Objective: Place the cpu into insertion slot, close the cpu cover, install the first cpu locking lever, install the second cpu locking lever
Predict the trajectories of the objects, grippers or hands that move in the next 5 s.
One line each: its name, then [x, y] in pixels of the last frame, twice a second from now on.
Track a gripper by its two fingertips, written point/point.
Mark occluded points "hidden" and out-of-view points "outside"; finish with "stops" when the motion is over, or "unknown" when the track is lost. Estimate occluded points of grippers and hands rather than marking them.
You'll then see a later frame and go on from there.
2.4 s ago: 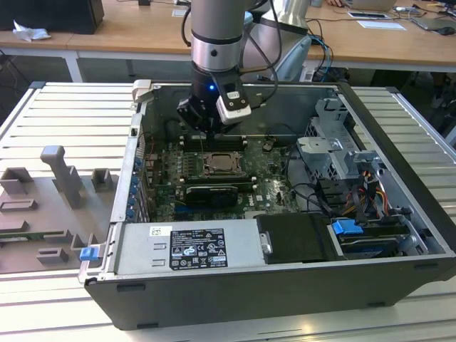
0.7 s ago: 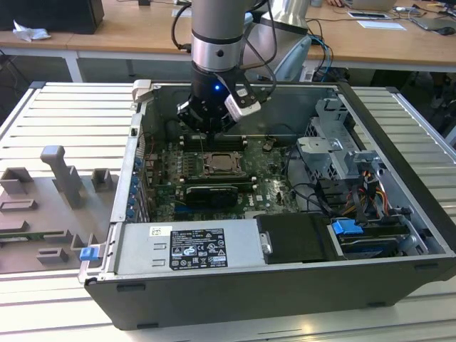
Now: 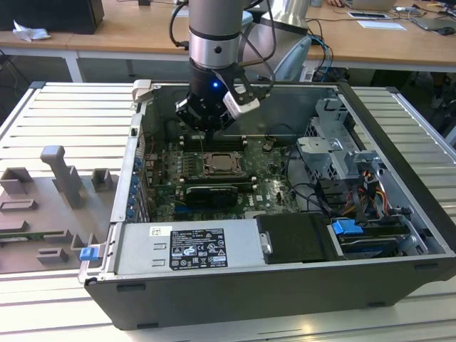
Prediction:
gripper: [209, 145]/[209, 145] [206, 145]/[206, 145] [204, 145]/[203, 145] [202, 145]/[201, 145] [201, 145]/[200, 145] [199, 146]/[198, 146] [195, 146]/[195, 146] [191, 145]/[191, 145] [190, 144]/[190, 144] [190, 140]/[190, 140] [190, 138]/[190, 138]

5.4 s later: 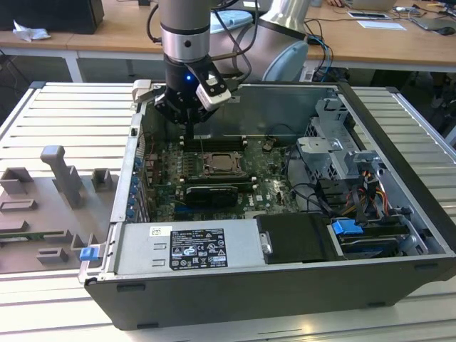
metal cpu locking lever: [202, 145] [202, 145] [202, 145] [202, 145] [202, 145] [204, 146] [209, 146] [213, 146] [217, 147] stops
gripper: [190, 138]/[190, 138] [190, 138]/[190, 138] [190, 138]/[190, 138] [190, 138]/[190, 138] [192, 137]/[192, 137] [198, 137]/[197, 137] [200, 137]/[200, 137] [201, 137]/[201, 137] [202, 138]/[202, 138] [203, 138]/[202, 138] [207, 138]/[207, 138]

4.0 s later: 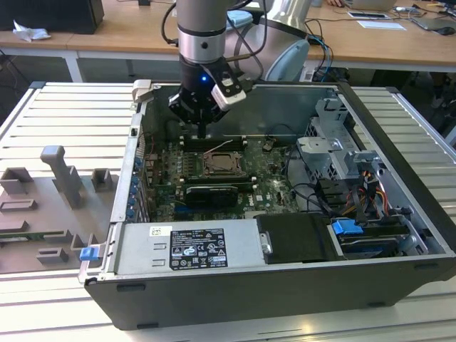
gripper: [202, 138]/[202, 138] [203, 138]/[202, 138] [207, 138]/[207, 138] [212, 140]/[211, 140] [212, 142]/[212, 142] [212, 142]/[212, 142] [213, 142]/[212, 142] [213, 143]/[212, 143] [213, 142]/[213, 142] [216, 142]/[216, 142] [219, 142]/[218, 142]

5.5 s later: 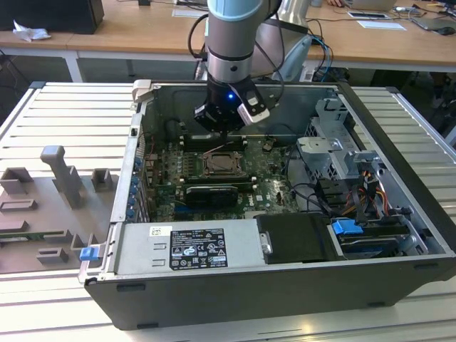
gripper: [223, 143]/[223, 143] [225, 144]/[225, 144] [226, 145]/[226, 145] stops

